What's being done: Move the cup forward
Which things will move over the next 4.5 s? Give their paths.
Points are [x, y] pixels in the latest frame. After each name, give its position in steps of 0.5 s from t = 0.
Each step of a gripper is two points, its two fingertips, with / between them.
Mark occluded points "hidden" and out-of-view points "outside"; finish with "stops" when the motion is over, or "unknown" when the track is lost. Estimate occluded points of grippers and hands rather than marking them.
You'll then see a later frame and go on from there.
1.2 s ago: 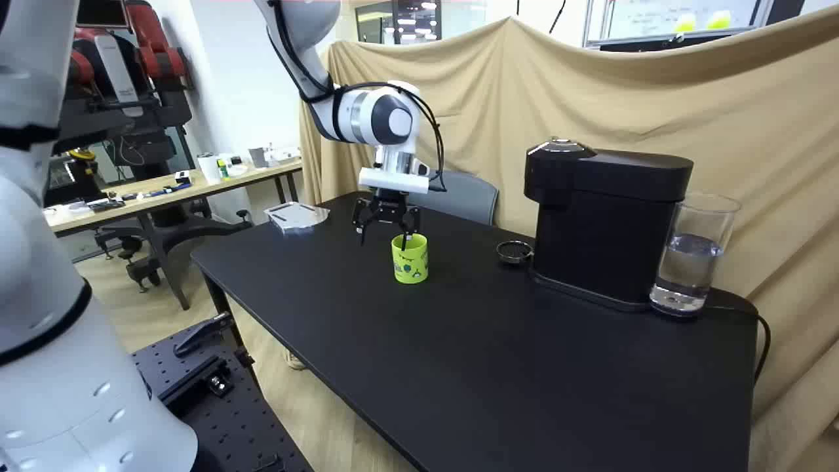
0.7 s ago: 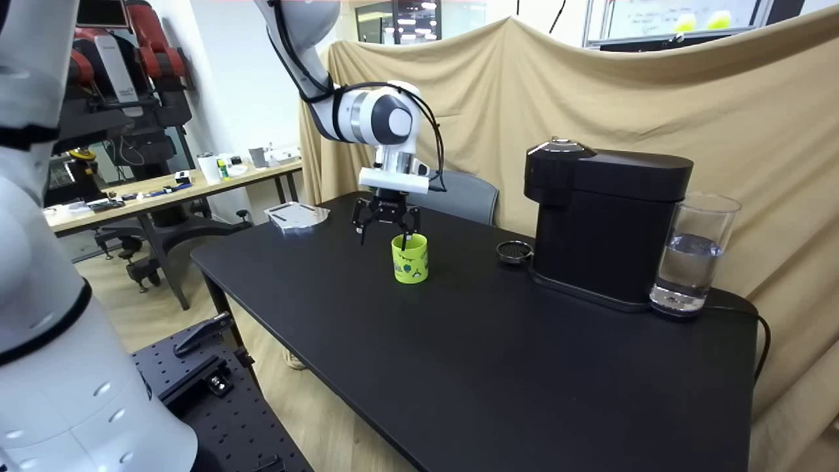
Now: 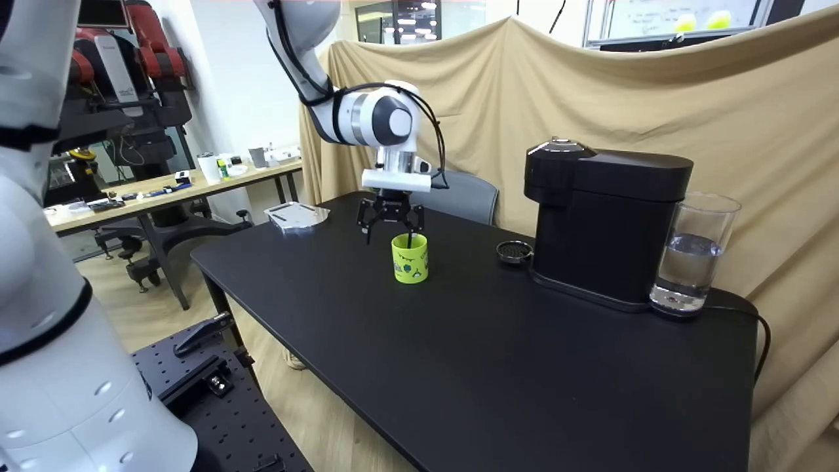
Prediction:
lime green patterned cup: [410, 258] [410, 258] [410, 258] [410, 258] [410, 258] [411, 257] [412, 255] [403, 262] [393, 272] [384, 281]
black two-finger gripper: [367, 244]/[409, 248] [387, 234]/[425, 228] [384, 231]/[422, 226] [382, 239]/[416, 236] [387, 251]/[407, 250] [390, 253]/[403, 252] [392, 251]/[399, 251] [383, 258]/[390, 258] [373, 266]/[379, 266] [363, 274]/[370, 274]

